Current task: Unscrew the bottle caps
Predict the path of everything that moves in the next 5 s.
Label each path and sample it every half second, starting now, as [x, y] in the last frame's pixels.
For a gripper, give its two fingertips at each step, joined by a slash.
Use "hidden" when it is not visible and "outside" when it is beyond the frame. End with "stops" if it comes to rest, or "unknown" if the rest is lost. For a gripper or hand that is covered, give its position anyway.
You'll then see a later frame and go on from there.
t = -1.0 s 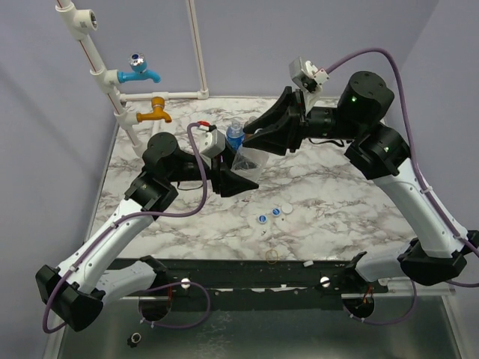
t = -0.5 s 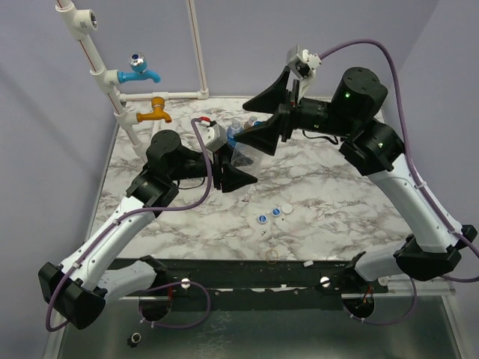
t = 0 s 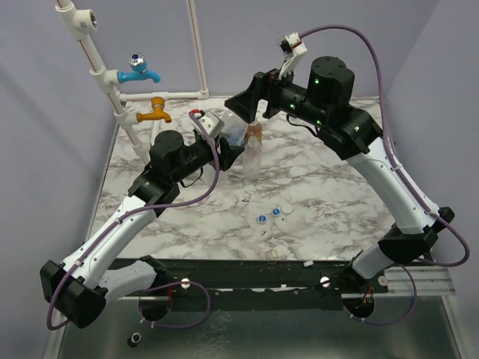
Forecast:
clear plastic bottle: [234, 132] [234, 132] [241, 146] [247, 162] [250, 170] [249, 167] [249, 165] [249, 164] [249, 164] [249, 164] [254, 168]
white bottle cap with blue top: hidden hidden [260, 123] [262, 122] hidden hidden hidden [284, 223] stops
robot's left gripper: [232, 136]/[244, 147] [230, 136]/[242, 146] [248, 155]/[254, 169] [250, 171]/[254, 185] [244, 179]/[249, 193] [244, 176]/[249, 190] [245, 174]/[249, 188] [245, 173]/[250, 188] [245, 173]/[250, 187] [245, 173]/[250, 187] [241, 168]/[250, 195]
robot's right gripper: [225, 102]/[248, 90] [230, 98]/[237, 96] [236, 113]/[239, 105] [256, 128]/[261, 121] [283, 189]/[290, 188] [288, 207]/[295, 207] [284, 212]/[295, 213] [280, 209]/[299, 211] [271, 152]/[289, 141] [247, 153]/[256, 142] [259, 147]/[265, 143]

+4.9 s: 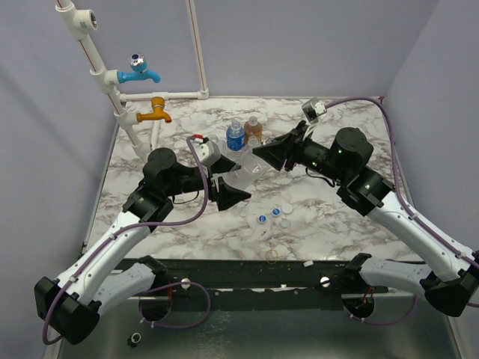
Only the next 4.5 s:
clear plastic bottle: [249, 167] [270, 170] [280, 161] stops
robot's left gripper: [243, 168]/[251, 194] [234, 169]/[246, 194] [206, 161]/[227, 176] [201, 164]/[223, 177] [197, 164]/[220, 175] [172, 167]/[196, 172] [166, 171]/[189, 177] [150, 167]/[172, 166] [156, 166]/[178, 166] [157, 164]/[179, 163]
robot's right gripper: [256, 147]/[262, 142] [279, 152]/[288, 148] [281, 144]/[289, 141] [276, 149]/[291, 144] [272, 144]/[299, 136] [350, 122]/[374, 135] [367, 158]/[388, 174] [358, 161]/[381, 174] [348, 163]/[371, 172] [344, 162]/[368, 169]

